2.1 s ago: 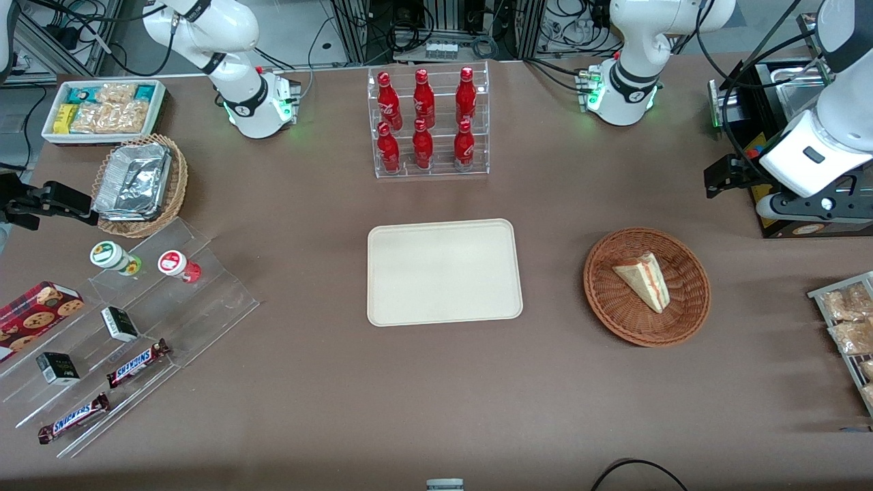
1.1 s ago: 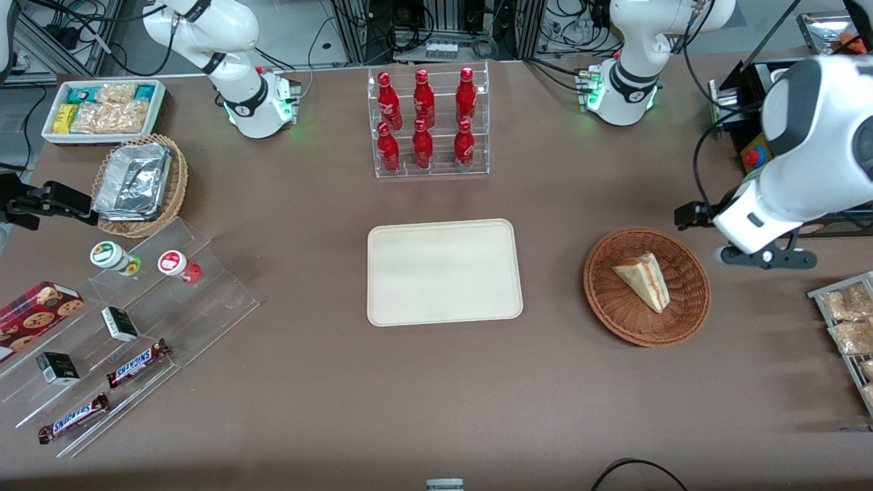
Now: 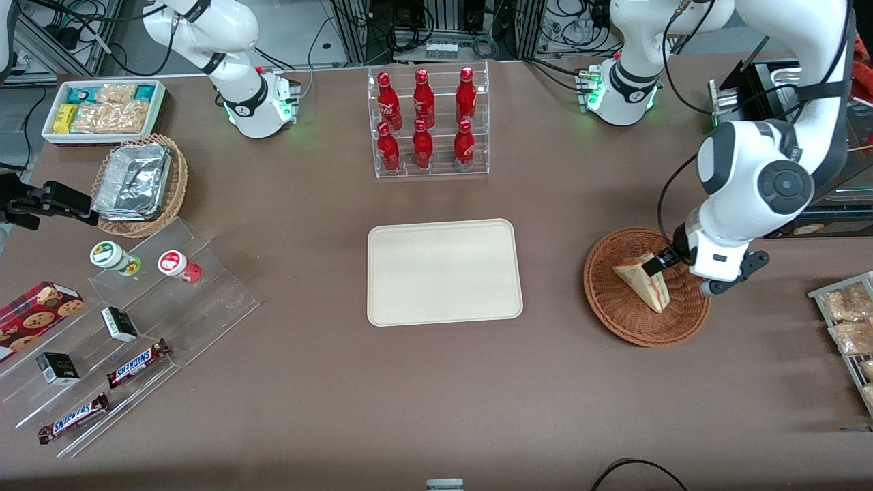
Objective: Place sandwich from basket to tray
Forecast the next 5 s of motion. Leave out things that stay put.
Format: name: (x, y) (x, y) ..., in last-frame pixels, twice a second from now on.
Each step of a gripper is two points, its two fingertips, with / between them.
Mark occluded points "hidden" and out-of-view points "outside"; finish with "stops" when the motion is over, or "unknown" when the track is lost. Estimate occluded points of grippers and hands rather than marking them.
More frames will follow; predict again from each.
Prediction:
triangular sandwich: (644, 281) (644, 281) (644, 281) (644, 281) (645, 276) (624, 270) (577, 270) (525, 272) (472, 275) (448, 276) (442, 277)
gripper: (648, 270)/(681, 249) (638, 277)/(666, 255) (631, 279)/(659, 257) (628, 281)/(653, 260) (636, 270)/(646, 262) (625, 254)/(632, 251) (555, 244)/(561, 242) (494, 254)/(501, 253) (460, 258)/(467, 258) (444, 262)/(451, 262) (439, 262)/(445, 262)

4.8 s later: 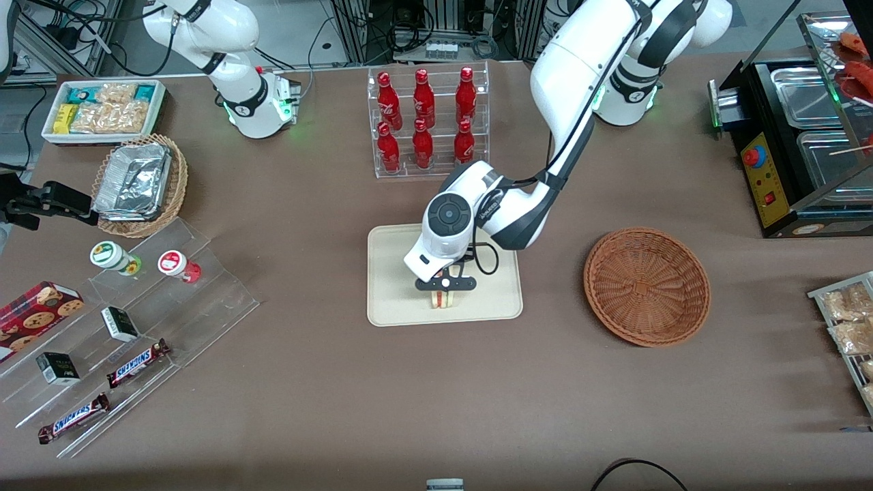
gripper: (439, 263)/(446, 263) (439, 261)/(446, 261) (440, 261)/(446, 260) (430, 261)/(454, 259) (422, 252)/(461, 249) (432, 247)/(474, 244) (443, 238)/(488, 234) (504, 251)/(552, 245) (592, 239)/(642, 239) (669, 195)/(721, 197) (697, 159)/(753, 159)

